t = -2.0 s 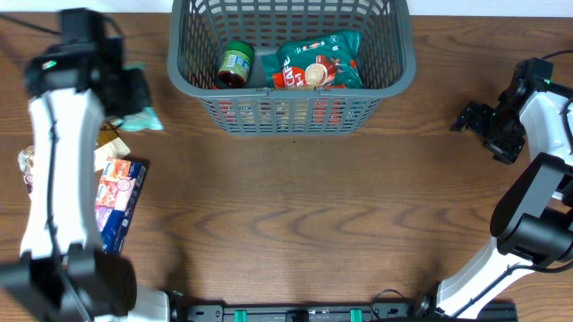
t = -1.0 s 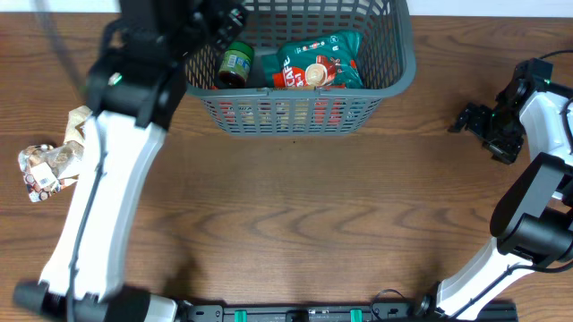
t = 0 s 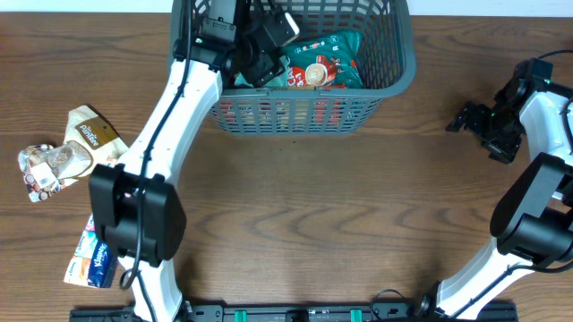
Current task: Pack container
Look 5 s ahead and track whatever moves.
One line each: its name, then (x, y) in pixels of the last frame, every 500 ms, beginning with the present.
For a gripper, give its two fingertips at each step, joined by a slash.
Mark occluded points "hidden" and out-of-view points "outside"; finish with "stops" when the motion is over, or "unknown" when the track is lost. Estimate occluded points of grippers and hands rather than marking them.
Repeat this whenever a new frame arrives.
Kleenex tissue multipack: (107, 223) hidden (107, 223) (107, 223) (107, 223) (107, 223) (109, 223) (113, 210) (111, 174) (102, 67) hidden
left gripper: (283, 65)/(256, 84) (265, 38)/(235, 68) (132, 128)/(129, 169) (93, 159)/(105, 194) (102, 162)/(118, 192) (113, 175)/(122, 208) (126, 186)/(125, 217) (127, 175)/(121, 206) (116, 136)/(118, 170) (116, 30)/(119, 59) (237, 3)/(231, 22)

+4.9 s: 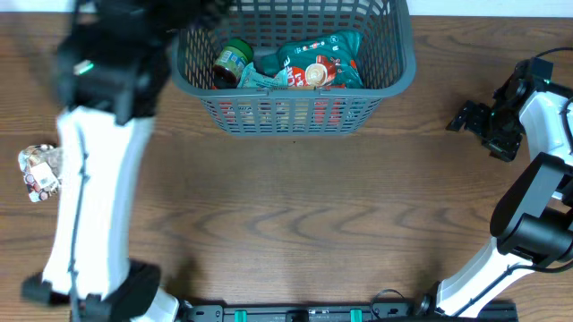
Kleenex tissue multipack: hidden (300, 11) (299, 49) (299, 65) stops
beige and brown food pouch: (73, 155) (73, 155) (73, 155) (73, 155) (73, 155) (73, 155) (73, 155) (73, 155) (73, 155) (73, 152) (85, 126)
left gripper: (224, 0)/(219, 18) (290, 13)/(276, 40) (293, 37)/(269, 65) (203, 36)/(186, 68) outside (20, 121)/(23, 148) (68, 141)/(65, 171) (77, 151)/(59, 178) (86, 156)/(64, 181) (83, 157)/(73, 170) (89, 131)/(85, 139)
right gripper: (447, 129)/(494, 157) (445, 131)/(492, 159) (444, 131)/(492, 159) (444, 132)/(492, 159) (444, 132)/(491, 159) (442, 131)/(489, 159) (441, 132)/(486, 160) (438, 132)/(482, 160) (430, 131)/(475, 158) (425, 131)/(470, 156) (424, 132)/(471, 156)

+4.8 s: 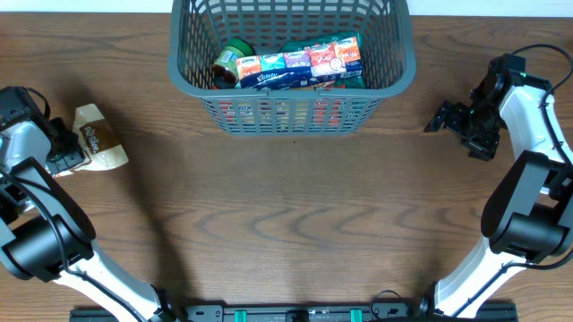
beige and brown food pouch: (74, 149) (107, 80) (141, 11) (250, 11) (301, 32) (306, 57) (298, 70) stops
left gripper: (81, 156)/(77, 164) (104, 83)/(100, 91) (127, 10)/(122, 19) (239, 5)/(231, 17) (294, 30)/(285, 41) (308, 57)/(284, 71) (287, 44)/(255, 73) (176, 44)/(167, 91) (142, 99)/(169, 129) (123, 162)/(187, 169) (119, 187)/(194, 190)
right gripper: (424, 131)/(471, 157) (424, 132)/(471, 156) (424, 132)/(471, 156) (426, 132)/(473, 153) (427, 132)/(475, 152) (427, 132)/(475, 151) (438, 111)/(486, 127) (467, 65)/(510, 76) (446, 114)/(498, 119) (418, 177)/(479, 177) (406, 202)/(470, 199)

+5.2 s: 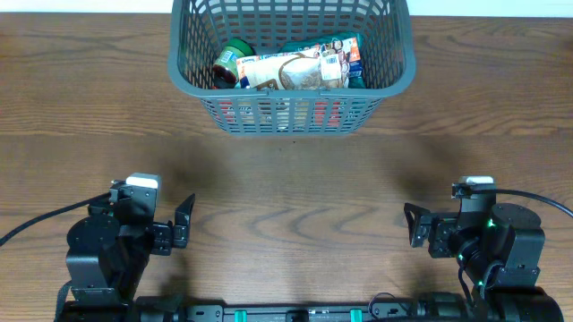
left gripper: (121, 190)/(194, 194) (121, 190)/(194, 194) (121, 190)/(194, 194) (121, 190)/(194, 194) (121, 190)/(194, 194) (121, 190)/(194, 194) (116, 191)/(193, 196) (120, 175)/(192, 178) (127, 175)/(194, 175) (133, 180)/(196, 177) (143, 178)/(204, 179)
right gripper: (405, 203)/(469, 200) (408, 217)/(475, 211) (401, 195)/(467, 186) (396, 180)/(460, 173) (399, 180)/(460, 179) stops

